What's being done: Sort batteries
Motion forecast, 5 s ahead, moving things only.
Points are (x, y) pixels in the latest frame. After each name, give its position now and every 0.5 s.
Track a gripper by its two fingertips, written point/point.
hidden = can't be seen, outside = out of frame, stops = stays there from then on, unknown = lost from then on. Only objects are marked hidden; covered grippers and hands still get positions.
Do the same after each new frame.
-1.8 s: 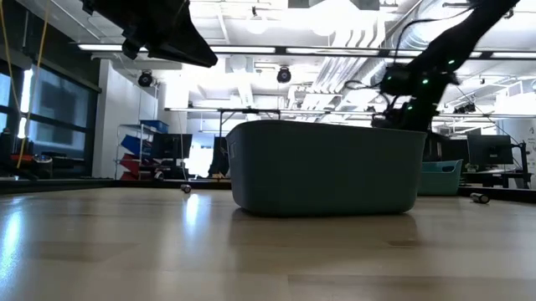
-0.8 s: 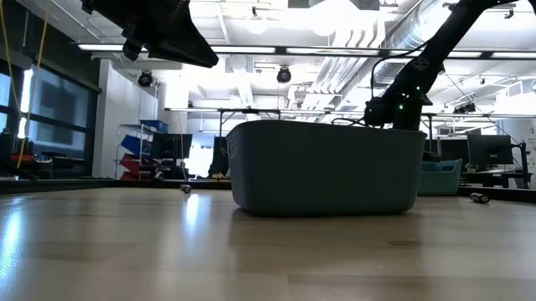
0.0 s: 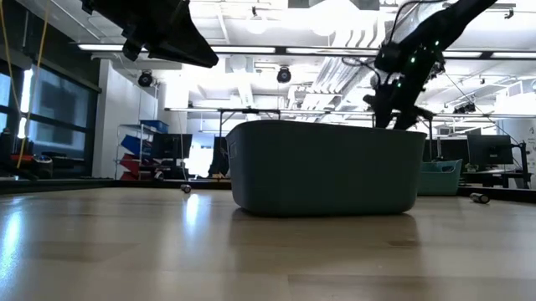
robot's left gripper: (214, 63)/(217, 62) (219, 63)/(222, 62) (223, 63)/(226, 61) (224, 63)/(227, 61) (224, 62)/(227, 60) (227, 59)/(230, 56) (225, 58)/(228, 56) (227, 57)/(230, 55) (229, 60)/(232, 58) stops
robot's right gripper: (375, 137)/(387, 140) (308, 121)/(317, 127) (291, 171)/(307, 173) (291, 191)/(308, 192) (295, 193)/(308, 193) (309, 198)/(310, 198) (347, 129)/(348, 129) (396, 162)/(398, 162) (395, 190)/(398, 190) (396, 166)/(408, 166) (431, 176)/(445, 174)

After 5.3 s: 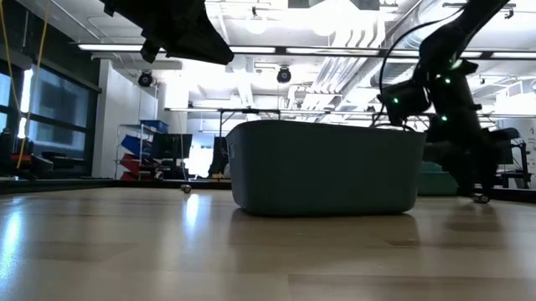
black cylindrical battery: (479, 198) (485, 199) (488, 199) hidden (387, 127) hidden hidden hidden hidden hidden hidden
robot's left gripper: (230, 60)/(233, 58) (230, 60)/(233, 58) (230, 60)/(233, 58) (232, 57)/(235, 55) (232, 58)/(235, 55) (234, 60)/(237, 58) (234, 60)/(237, 58) (234, 60)/(237, 58) (235, 63)/(239, 61) (209, 127)/(219, 125) (174, 171)/(194, 171)
robot's right gripper: (471, 196)/(487, 191) (468, 205)/(480, 203) (443, 189)/(445, 189) (379, 118)/(380, 119) (380, 135)/(382, 136) (378, 165)/(379, 166) (390, 182)/(391, 181) (396, 185)/(401, 185) (381, 156)/(389, 156) (354, 89)/(360, 93) (357, 69)/(362, 76)

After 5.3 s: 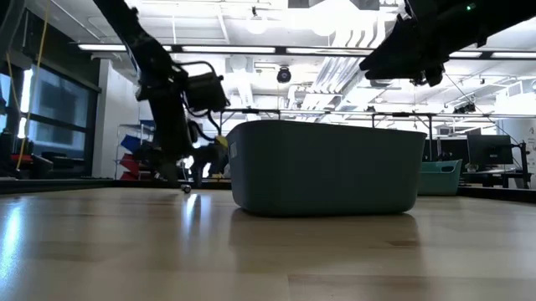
dark battery with silver end: (186, 189) (209, 175) (243, 135) (284, 62) (303, 22) (302, 16) (303, 11) (312, 6) (358, 100) hidden hidden
robot's left gripper: (179, 187)/(198, 188) (192, 192)/(196, 193) (242, 126)/(244, 125) (290, 63)/(290, 61) (307, 13)/(307, 10) (308, 2)/outside (308, 4)/(308, 1) (303, 43)/(308, 33) (259, 86)/(269, 81) stops
robot's right gripper: (359, 67)/(364, 75) (360, 77)/(365, 85) (345, 80)/(351, 84) (320, 44)/(320, 54) outside/(316, 10) outside/(303, 7) outside outside (347, 102)/(349, 102) (396, 173)/(398, 173) (397, 190)/(401, 189)

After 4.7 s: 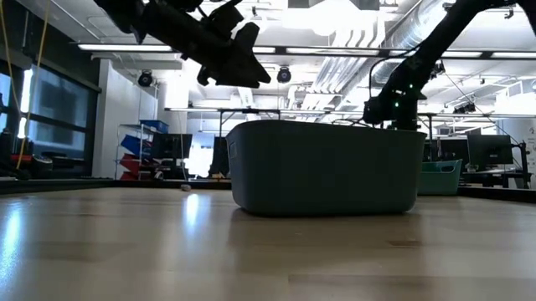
robot's left gripper: (260, 84)/(270, 80) (260, 84)/(270, 80) (195, 119)/(208, 116) (193, 153)/(196, 156) (180, 168)/(169, 172) (189, 184)/(176, 188) (181, 193)/(175, 195) (191, 189)/(191, 190) (261, 139)/(261, 139) (321, 74)/(321, 72) (338, 47)/(338, 45)
robot's right gripper: (400, 184)/(403, 184) (397, 189)/(402, 188) (377, 128)/(382, 129) (353, 82)/(355, 85) (355, 73)/(354, 79) (354, 65)/(354, 72) (354, 63)/(354, 71) (372, 42)/(370, 51) (388, 50)/(382, 58) (356, 18)/(354, 33) (328, 22)/(327, 38)

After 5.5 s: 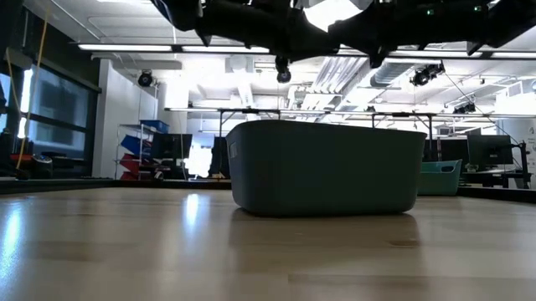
robot's left gripper: (337, 48)/(338, 46) (322, 79)/(328, 69) (325, 77)/(331, 66) (325, 77)/(331, 66) (323, 80)/(329, 69) (182, 44)/(188, 37) (106, 79)/(106, 70) outside outside outside outside
robot's right gripper: (328, 30)/(328, 32) (375, 102)/(377, 102) (402, 181)/(403, 181) (394, 184)/(399, 185) (376, 139)/(381, 140) (315, 38)/(315, 44) (323, 23)/(317, 31) (323, 29)/(317, 37) (325, 40)/(319, 48) stops

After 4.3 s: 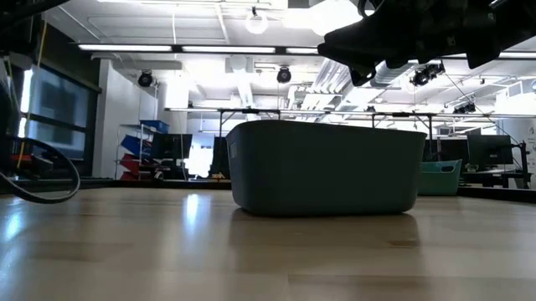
copper-tipped battery: hidden hidden hidden hidden (1, 201) (12, 193) (89, 136) (211, 33) hidden hidden hidden
robot's left gripper: outside outside outside outside outside outside (104, 138)/(108, 136) outside outside outside outside
robot's right gripper: (325, 40)/(319, 48) (324, 40)/(319, 49) (324, 45)/(318, 54) (325, 53)/(320, 61) (326, 54)/(320, 62) (326, 55)/(321, 63) (326, 54)/(320, 62) outside/(309, 13) outside outside outside

